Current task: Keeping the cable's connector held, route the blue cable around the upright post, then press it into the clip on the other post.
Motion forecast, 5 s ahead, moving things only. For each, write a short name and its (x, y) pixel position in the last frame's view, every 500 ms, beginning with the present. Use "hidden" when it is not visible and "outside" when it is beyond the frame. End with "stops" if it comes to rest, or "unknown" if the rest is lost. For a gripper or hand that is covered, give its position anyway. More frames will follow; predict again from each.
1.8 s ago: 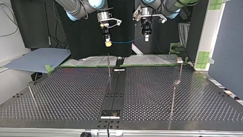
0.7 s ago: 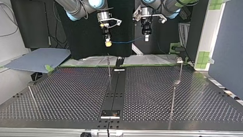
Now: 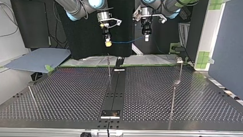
blue cable with connector: (140, 38) (140, 38) (140, 38) (140, 38) (140, 38) (140, 38) (140, 38) (141, 36) (141, 34) (140, 35) (145, 41)
robot's left gripper: (146, 40) (146, 40) (146, 40) (146, 40) (146, 40) (146, 40) (146, 40) (147, 38) (148, 35) (146, 36) (152, 43)
robot's right gripper: (108, 44) (108, 44) (108, 44) (108, 44) (108, 44) (109, 43) (109, 43) (111, 43) (111, 38) (109, 40) (112, 49)

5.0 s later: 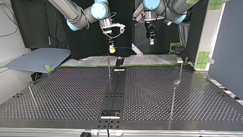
blue cable with connector: (145, 41) (149, 50) (154, 59) (163, 68) (171, 79) (173, 87) (176, 94) (178, 102) (175, 102) (171, 101) (167, 99)
robot's left gripper: (152, 43) (155, 52) (163, 63) (178, 74) (189, 87) (198, 99) (206, 114) (196, 112) (188, 106) (183, 101) (180, 97)
robot's right gripper: (112, 49) (112, 60) (114, 67) (117, 72) (118, 81) (118, 92) (122, 98) (121, 107) (121, 102) (122, 89) (122, 79)

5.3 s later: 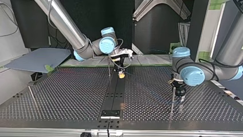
blue cable with connector: (165, 97) (161, 95) (158, 92) (157, 90) (156, 89) (155, 88) (154, 86) (153, 85) (153, 85) (155, 84) (155, 84)
robot's left gripper: (179, 97) (179, 97) (179, 98) (179, 98) (179, 98) (179, 98) (179, 98) (179, 98) (179, 97) (175, 93) (169, 87)
robot's right gripper: (122, 74) (120, 64) (117, 55) (116, 50) (112, 49) (109, 49) (104, 46) (102, 41) (101, 42) (99, 45) (98, 47)

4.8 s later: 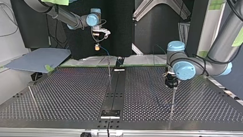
robot's left gripper: (171, 89) (167, 84) (170, 82) (178, 88) (182, 88) (179, 87) (181, 84) (185, 80) (200, 83) (197, 88) (188, 91)

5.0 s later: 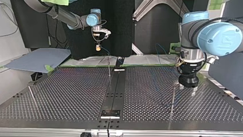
robot's left gripper: (188, 91) (193, 96) (192, 93) (187, 84) (184, 79) (182, 79) (187, 78) (187, 78) (180, 79) (165, 80) (153, 82)

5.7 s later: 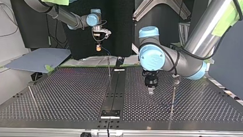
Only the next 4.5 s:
robot's left gripper: (152, 89) (154, 95) (155, 93) (158, 92) (157, 89) (155, 83) (156, 81) (153, 75) (151, 73) (149, 70)

